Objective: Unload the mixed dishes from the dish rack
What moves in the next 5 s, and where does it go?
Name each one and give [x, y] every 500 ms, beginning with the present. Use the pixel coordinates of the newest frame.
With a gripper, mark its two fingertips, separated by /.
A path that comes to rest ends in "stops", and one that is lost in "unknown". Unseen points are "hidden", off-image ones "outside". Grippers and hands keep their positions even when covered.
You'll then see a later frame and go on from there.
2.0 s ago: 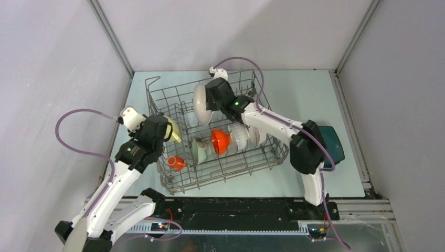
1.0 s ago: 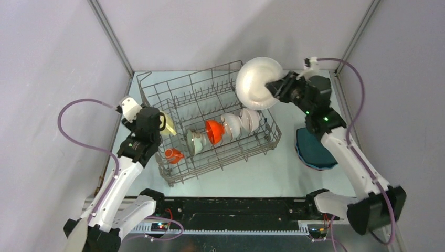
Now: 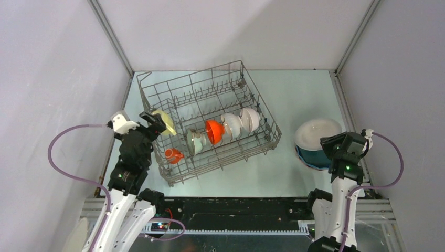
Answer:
robot's right gripper: [322, 138]/[324, 143] [323, 143]/[325, 148] [322, 142]/[325, 150] [324, 139]/[331, 157] [333, 144]/[340, 163] [341, 144]/[351, 165] [305, 123]/[324, 132] [240, 108]/[260, 100] [246, 110]/[258, 103] [253, 114]/[258, 112] [255, 113]/[257, 111]

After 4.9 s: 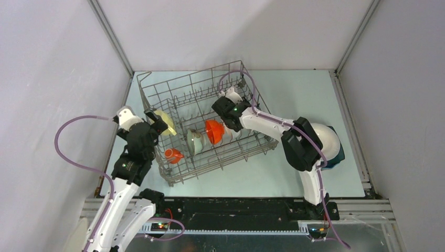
pinkish white bowl: [250, 120] [250, 120] hidden [293, 102] [300, 106] [291, 104] [291, 108] [293, 110] hidden [293, 110] [293, 110]
robot's right gripper: [255, 113]/[258, 111] [252, 111]/[255, 109] [258, 92]/[261, 91] [295, 101]/[299, 102] [305, 111]/[307, 113] [295, 109]/[297, 110] [296, 112]/[299, 114] [296, 107]/[311, 117] [286, 89]/[307, 95] [232, 112]/[251, 104] [216, 125]/[234, 116]

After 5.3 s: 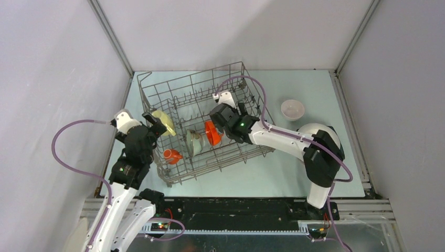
white bowl: hidden hidden hidden hidden [233, 100] [238, 100] [251, 92] [251, 97] [272, 88] [293, 85] [302, 95]
robot's right gripper: [223, 124]/[241, 117] [230, 123]/[243, 118] [238, 120]/[242, 118] [239, 118]/[242, 117] [237, 108]/[239, 107] [242, 90]/[244, 90] [264, 84]/[266, 85] [255, 87]/[255, 86] [249, 77]/[251, 75] [312, 91]/[313, 92] [309, 100]/[311, 101]

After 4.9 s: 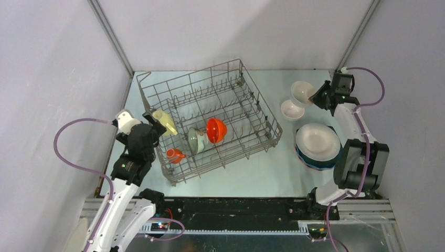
white bowl: [303, 94] [299, 99] [295, 104] [292, 107] stops
robot's right gripper: [310, 99]/[312, 100] [298, 108]/[299, 108] [302, 107]/[305, 108] [300, 105]/[308, 108] [295, 104]/[303, 107] [298, 92]/[316, 99] [244, 91]/[264, 87] [213, 119]/[232, 114] [207, 123]/[220, 117] [213, 123]/[221, 118] [219, 122]/[222, 120]

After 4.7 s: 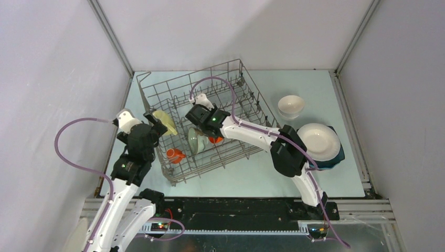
orange bowl: [216, 131] [216, 131] hidden hidden hidden [294, 86] [293, 83] [294, 90] [292, 94] [292, 101] [290, 103]
robot's right gripper: [216, 123]/[223, 120] [220, 122]/[223, 120] [224, 116]/[225, 114] [245, 95]/[246, 94] [281, 81]/[283, 81] [304, 87]/[306, 87] [305, 78]/[306, 79] [301, 87]/[303, 87] [299, 90]/[300, 90] [299, 97]/[300, 96] [295, 96]/[298, 95]

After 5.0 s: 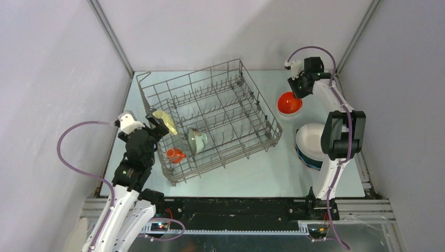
pale green bowl: [197, 141] [197, 141] [197, 141] [197, 141] [197, 141] [197, 141] [197, 141] [197, 142] [188, 130] [198, 106] [224, 107]
wire dish rack: [208, 123] [208, 123] [208, 123] [208, 123] [208, 123] [208, 123] [208, 123] [208, 125] [206, 133] stops
yellow mug: [165, 123] [165, 123] [165, 123] hidden [164, 123] [164, 123] [164, 123] [163, 124] hidden [161, 132] [161, 132]
small orange cup: [176, 156] [176, 156] [176, 156] [176, 156] [176, 156] [176, 156] [176, 156] [174, 158] [169, 166] stops
robot's left gripper: [143, 130]/[161, 119] [142, 130]/[160, 119] [144, 132]/[162, 121] [168, 116]/[184, 110] [187, 130]/[204, 125] [194, 136]/[209, 131] [202, 136]/[206, 135] [202, 136]/[204, 136] [197, 128]/[199, 128] [205, 111]/[206, 111] [238, 119]/[239, 121]
robot's right gripper: [295, 97]/[298, 95] [293, 98]/[299, 95] [299, 87]/[319, 84] [315, 78]/[337, 82] [319, 80]/[340, 85] [321, 81]/[341, 86] [320, 82]/[340, 87] [318, 82]/[337, 87] [313, 83]/[332, 86] [303, 86]/[320, 85] [275, 93]/[287, 86]

